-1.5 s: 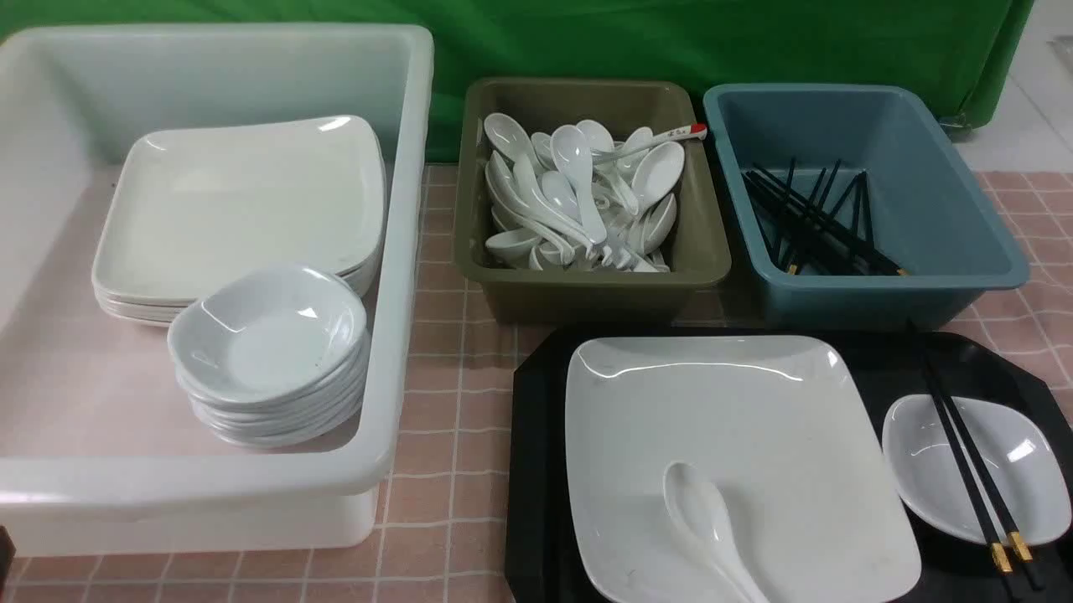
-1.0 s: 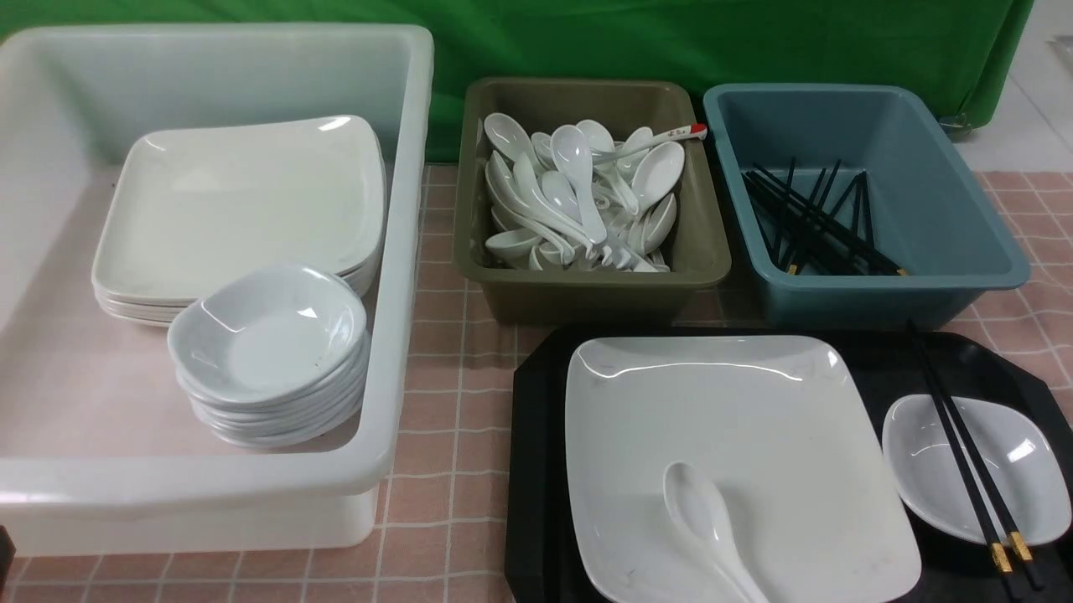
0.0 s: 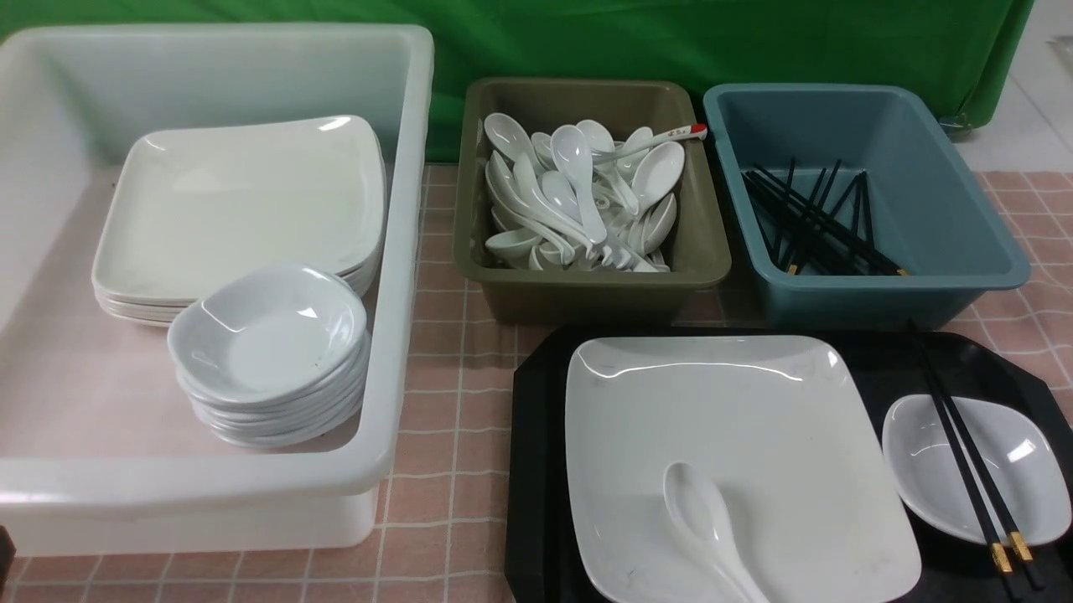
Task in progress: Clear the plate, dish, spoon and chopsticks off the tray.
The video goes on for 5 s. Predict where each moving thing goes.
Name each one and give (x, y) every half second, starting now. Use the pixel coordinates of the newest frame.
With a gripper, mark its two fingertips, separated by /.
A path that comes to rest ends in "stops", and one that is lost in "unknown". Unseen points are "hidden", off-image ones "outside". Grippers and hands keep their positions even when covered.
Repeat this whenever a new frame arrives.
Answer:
black chopsticks with gold bands: (972, 462) (972, 462) (972, 462) (972, 462) (972, 462) (989, 410) (1019, 194) (856, 224) (821, 227) stops
robot's left gripper: (22, 549)/(28, 549) (22, 549)/(28, 549) (22, 549)/(28, 549) (22, 549)/(28, 549) (22, 549)/(28, 549) (22, 549)/(28, 549) (22, 549)/(28, 549) (22, 549)/(28, 549) (21, 549)/(27, 549) (7, 546)/(13, 547) outside
robot's right gripper: outside outside (1042, 470)/outside (949, 488)/(1018, 487) (958, 516)/(1002, 513) (998, 537)/(1020, 536) (1026, 178)/(1052, 177) (890, 180)/(933, 182) (995, 192)/(999, 192) outside outside

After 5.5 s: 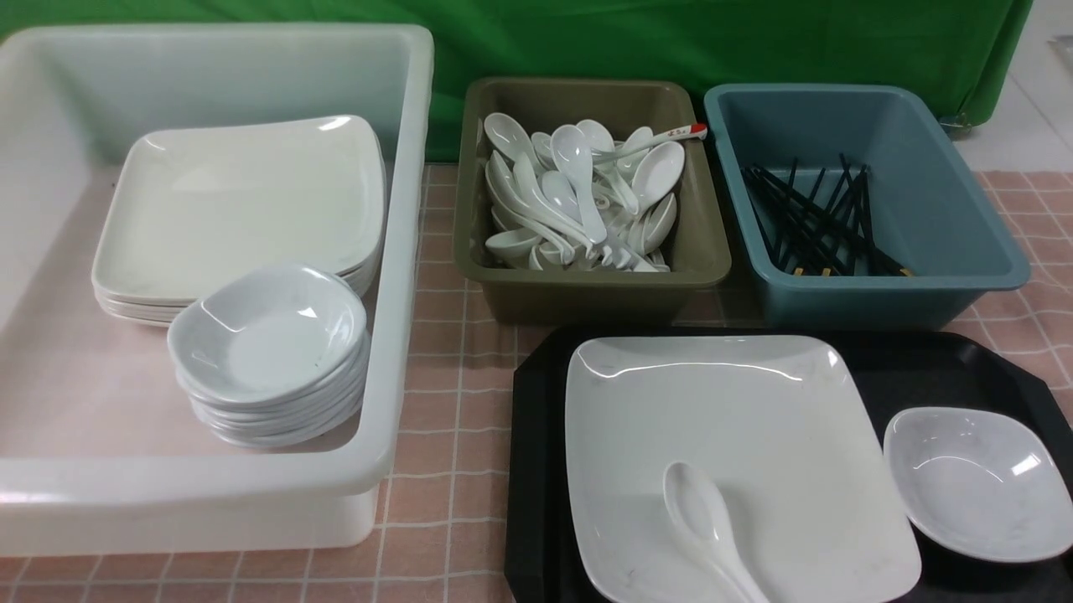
white soup spoon: (711, 533) (711, 533) (711, 533) (711, 533) (713, 534) (712, 536) (709, 540) (713, 505) (709, 297) (576, 95) (532, 187)
robot's left gripper: outside (350, 260)/(353, 259) (626, 410)/(644, 418) (685, 455)/(731, 496) (693, 490)/(736, 531) (731, 516)/(777, 553) (747, 532)/(762, 543) (742, 514)/(756, 524) (719, 225)/(733, 229) (567, 78)/(580, 75) outside

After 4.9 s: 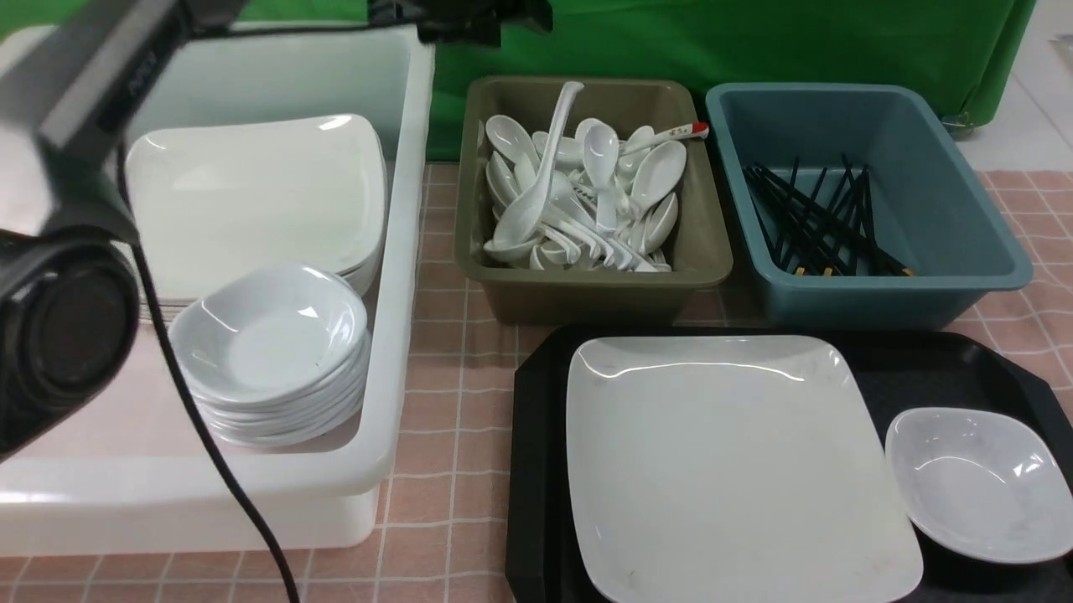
white soup spoon: (535, 181) (523, 211) (522, 210) (520, 208) (520, 208) (520, 208) (520, 208) hidden (520, 208) stops
small white dish: (979, 484) (979, 484) (979, 484) (979, 484) (984, 484) (991, 468) (904, 367) (473, 234) (268, 319) stops
robot's left gripper: (554, 38)/(600, 27) outside (375, 217)/(376, 217) (373, 222)/(374, 222) (366, 221)/(367, 222) (364, 220)/(365, 220) (298, 189)/(299, 190) (54, 103)/(56, 103) (11, 85)/(13, 84) (12, 84)/(13, 84) (53, 73)/(55, 73)
robot's right gripper: outside outside outside (970, 598)/(1006, 544) (965, 583)/(988, 526) (983, 557)/(990, 538) (899, 387)/(906, 378) (426, 244)/(431, 232) (245, 339)/(247, 327) (242, 367)/(258, 308) (554, 171)/(557, 166)

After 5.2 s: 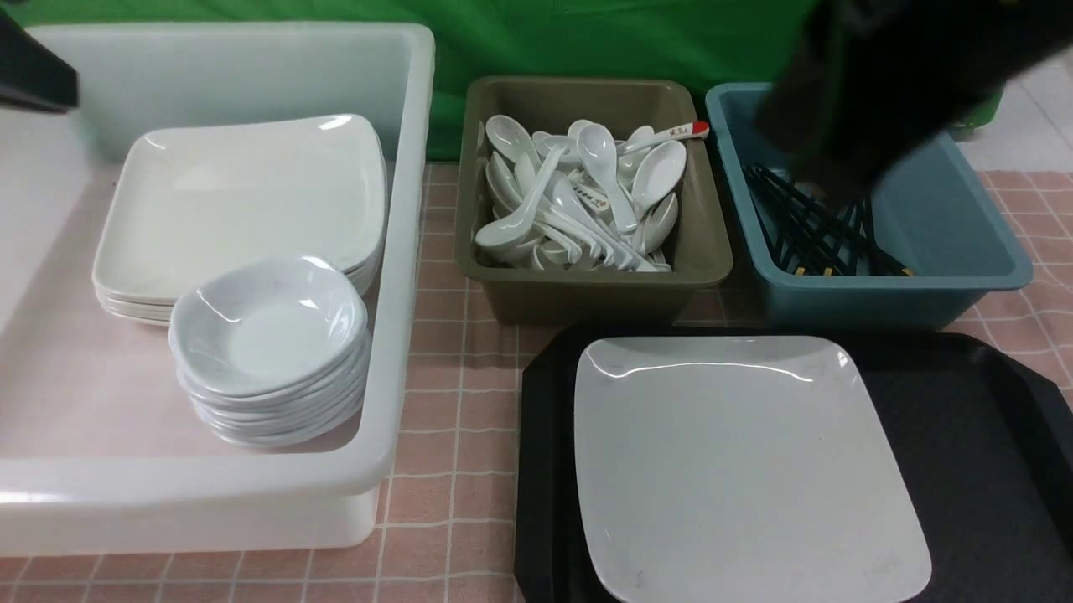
white square plate: (743, 474) (743, 474) (743, 474) (743, 474) (763, 470) (789, 464) (816, 458) (815, 432) (811, 404) (739, 341) (222, 45)
robot's left gripper: (134, 100)/(135, 100) (532, 387)/(536, 389) (564, 549)/(616, 585) (590, 567)/(670, 601) (641, 596)/outside (676, 576)/(758, 589) (694, 561)/(753, 559) (710, 573)/(729, 573) (732, 521)/(738, 521) (641, 326)/(647, 325) (56, 21)/(60, 17)
robot's right gripper: (795, 120)/(799, 116) outside outside outside outside outside outside outside outside outside outside

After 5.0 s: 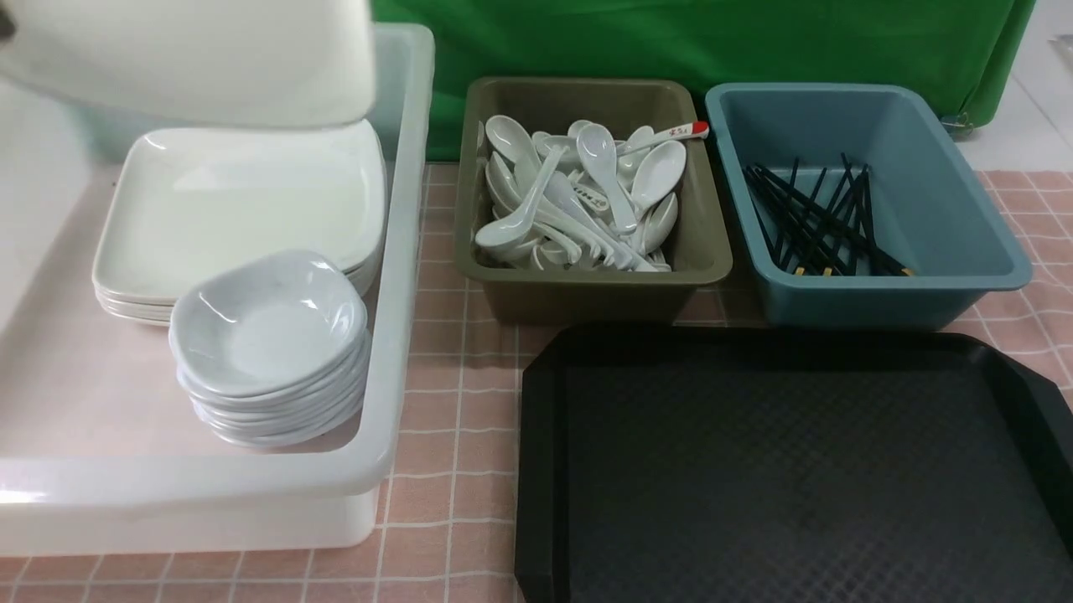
white square plate: (188, 25) (205, 85) (221, 145) (238, 204) stops
robot's left gripper: (47, 40)/(51, 36) (131, 177)/(134, 174) (112, 192)/(145, 171) (39, 32)/(46, 29) (38, 16)/(38, 16) (60, 22)/(60, 22) (100, 54)/(100, 54) (208, 310)/(209, 310) (66, 388)/(68, 388) (31, 399)/(33, 400) (19, 525)/(20, 525)

